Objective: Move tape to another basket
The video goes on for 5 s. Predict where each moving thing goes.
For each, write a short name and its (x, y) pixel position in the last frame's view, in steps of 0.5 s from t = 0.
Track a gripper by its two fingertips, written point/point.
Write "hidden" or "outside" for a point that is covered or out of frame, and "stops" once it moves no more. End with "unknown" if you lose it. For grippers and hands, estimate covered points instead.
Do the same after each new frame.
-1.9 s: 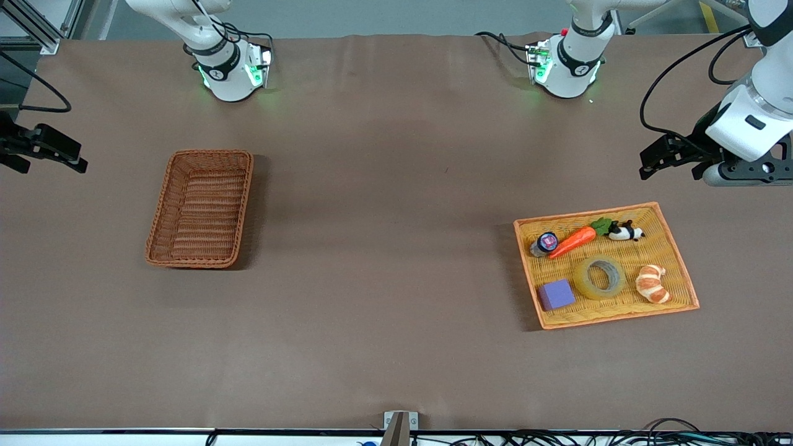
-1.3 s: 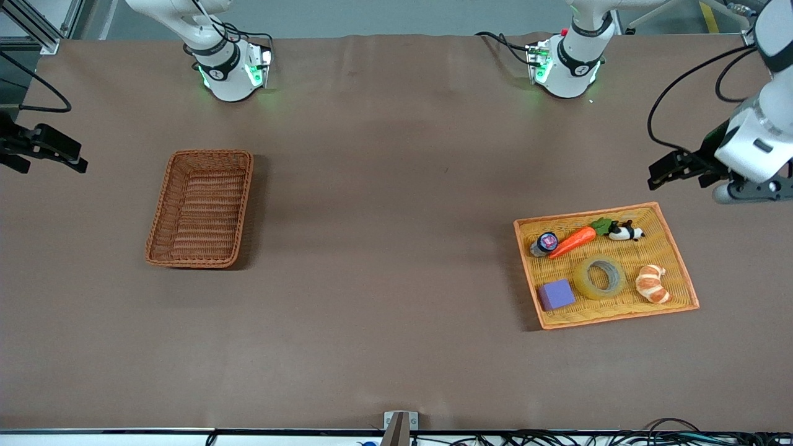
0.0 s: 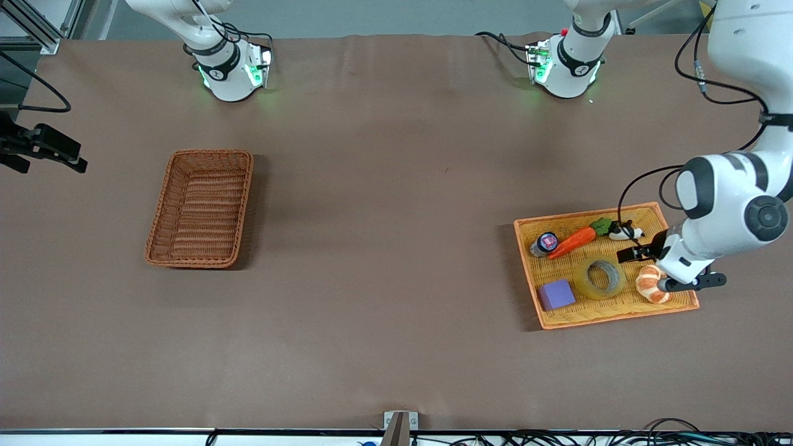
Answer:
yellow tape roll: (600, 278) (600, 278) (600, 278) (600, 278) (565, 256) (529, 233) (478, 220) (400, 221) (377, 218) (358, 215) (356, 214)
robot's left gripper: (620, 261)/(654, 256) (606, 270)/(638, 266) (602, 275)/(630, 272) (611, 278)/(621, 277) (644, 274)/(652, 273) (598, 239)/(608, 239) (485, 218)/(493, 220) (416, 219)/(424, 220) (380, 217)/(388, 218) (372, 212)/(379, 213) (361, 215)/(375, 217)
robot's right gripper: (30, 168)/(83, 168) (30, 168)/(83, 168) (30, 168)/(83, 168) (30, 168)/(83, 168) (29, 168)/(82, 168) (29, 168)/(82, 168) (28, 168)/(81, 168) (28, 168)/(81, 168) (37, 170)/(89, 170) (94, 200)/(142, 198) (145, 216)/(190, 213)

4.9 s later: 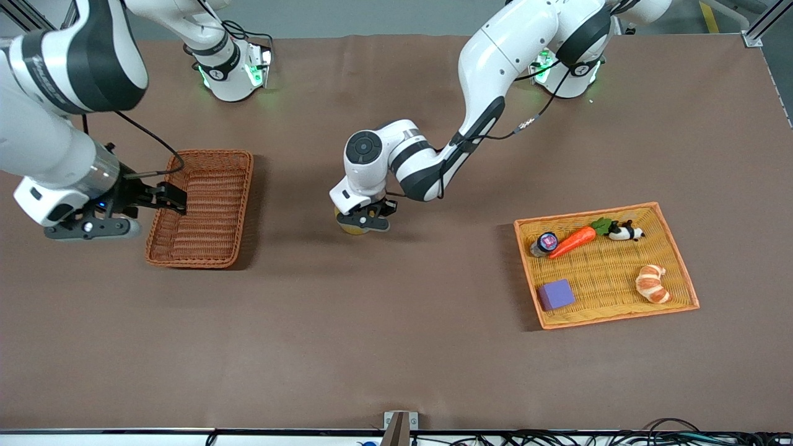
yellow tape roll: (356, 214) (356, 214) (356, 214) (356, 214) (356, 214) (355, 214) (339, 217) (272, 225) (206, 214) stops
robot's left gripper: (366, 214)/(374, 215) (355, 218)/(380, 222) (397, 220)/(437, 222) (469, 216)/(513, 214) (549, 214)/(596, 214) (598, 202)/(648, 205) (611, 204)/(662, 207) (642, 188)/(695, 193) (660, 164)/(713, 169) (653, 174)/(705, 180) (649, 181)/(700, 185)
robot's right gripper: (137, 213)/(182, 210) (187, 222)/(228, 217) (272, 213)/(308, 209) (316, 214)/(349, 210) (327, 214)/(358, 212) (333, 215)/(351, 213) (329, 220)/(336, 220) (236, 235)/(245, 233) (178, 222)/(186, 220) (184, 212)/(192, 210) (166, 216)/(190, 211)

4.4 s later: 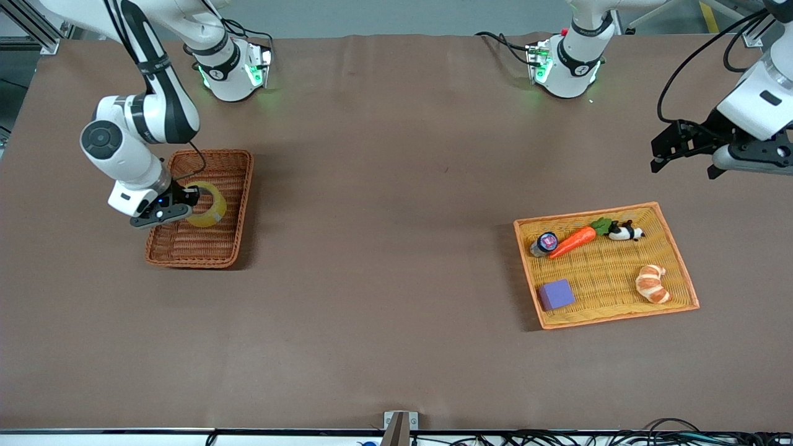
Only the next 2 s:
robot's right gripper: (181, 213)/(189, 210) (175, 214)/(194, 209) (140, 229)/(177, 221) (104, 215)/(150, 214) (36, 169)/(89, 172)

